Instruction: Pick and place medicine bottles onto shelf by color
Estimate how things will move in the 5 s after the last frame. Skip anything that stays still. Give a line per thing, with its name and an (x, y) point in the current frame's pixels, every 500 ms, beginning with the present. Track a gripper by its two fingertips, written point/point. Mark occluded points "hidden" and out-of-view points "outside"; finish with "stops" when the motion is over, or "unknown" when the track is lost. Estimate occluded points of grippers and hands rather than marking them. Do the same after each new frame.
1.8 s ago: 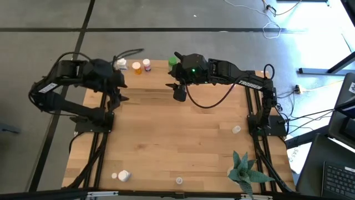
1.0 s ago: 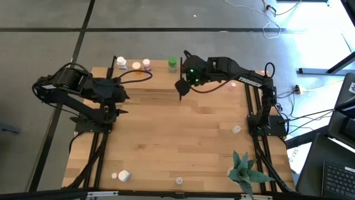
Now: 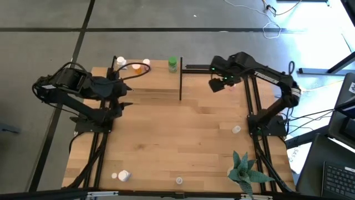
robot's right gripper: (221, 87)/(229, 83) (227, 86)/(236, 85) (228, 85)/(237, 85) (227, 87)/(236, 87) (229, 85)/(237, 85) (229, 88)/(237, 88) (229, 86)/(236, 87) (230, 86)/(236, 86) (233, 87)/(238, 87) (232, 87)/(237, 87) (230, 89)/(233, 89)

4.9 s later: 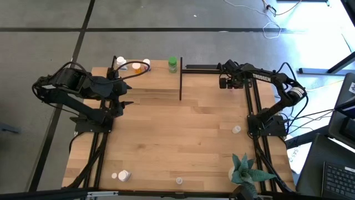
small pink bottle with white cap: (232, 87) hidden hidden hidden (176, 75) (174, 75) (174, 77) stops
robot's left gripper: (133, 89)/(134, 102) (133, 89)/(134, 102) (133, 89)/(134, 102) (132, 87)/(134, 100) (132, 85)/(134, 98) (132, 85)/(135, 99) (132, 86)/(134, 99) (132, 86)/(134, 99) (132, 86)/(134, 99) (131, 86)/(133, 99) (126, 92)/(129, 104)
robot's right gripper: (231, 88)/(235, 88) (222, 88)/(225, 87) (207, 85)/(210, 83) (184, 75)/(187, 72) (174, 78)/(176, 75) (176, 79)/(178, 76) (175, 80)/(177, 77) (175, 81)/(177, 78) (174, 81)/(177, 77) (174, 81)/(177, 76) (176, 76)/(178, 71)

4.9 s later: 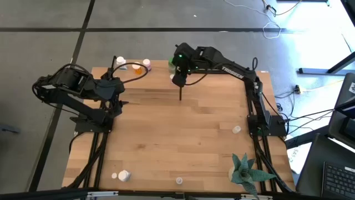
robot's left gripper: (126, 90)/(129, 102) (122, 101)/(125, 113) (114, 126)/(120, 134) (119, 156)/(126, 163) (117, 166)/(125, 174) (119, 171)/(126, 179) (121, 171)/(128, 179) (121, 172)/(129, 180) (121, 173)/(128, 180) (122, 174)/(127, 178) (122, 173)/(126, 177)
robot's right gripper: (176, 76)/(179, 71) (173, 89)/(174, 82) (174, 116)/(172, 109) (178, 132)/(173, 125) (177, 134)/(172, 126) (179, 137)/(174, 130) stops

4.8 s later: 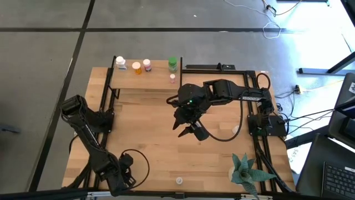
white bottle with blue label: hidden hidden hidden (138, 116) (141, 88) (152, 74) (157, 69) stops
robot's left gripper: (123, 174)/(127, 179) (120, 166)/(124, 171) (124, 144)/(128, 150) (135, 112)/(136, 118) (136, 83)/(138, 89) (151, 70)/(152, 76) (156, 66)/(157, 71) stops
robot's right gripper: (179, 137)/(174, 130) (181, 133)/(176, 126) (186, 128)/(181, 121) (182, 119)/(179, 111) (175, 108)/(175, 100) (174, 101)/(174, 93) (174, 99)/(174, 91) (174, 90)/(176, 82) (175, 86)/(178, 79) stops

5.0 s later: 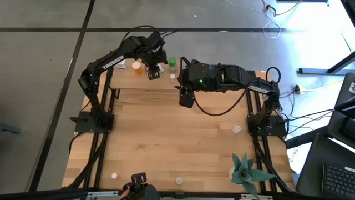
white bottle with blue label: (159, 68) (159, 68) (159, 69) (158, 70) (157, 71) (157, 72) (156, 74) stops
robot's left gripper: (157, 65)/(158, 70) (158, 66)/(159, 71) (158, 66)/(159, 72) (158, 66)/(159, 72) (156, 66)/(157, 73) (156, 67)/(157, 74) (155, 70)/(156, 76) (155, 72)/(156, 78) (155, 71)/(156, 78) (155, 64)/(156, 73) (151, 68)/(152, 78)

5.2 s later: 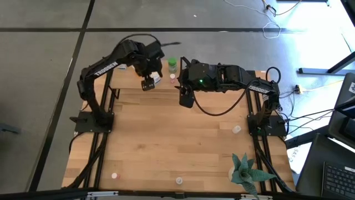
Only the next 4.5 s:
white bottle with blue label: (156, 77) (157, 77) (158, 75) (159, 73) (159, 73) (160, 72) (159, 70) stops
robot's left gripper: (149, 73)/(151, 83) (151, 79)/(154, 87) (152, 75)/(155, 82) (152, 76)/(155, 83) (155, 78)/(158, 85) (159, 76)/(161, 83) (160, 71)/(162, 78) (161, 69)/(163, 76) (153, 74)/(155, 82) (143, 90)/(144, 98)

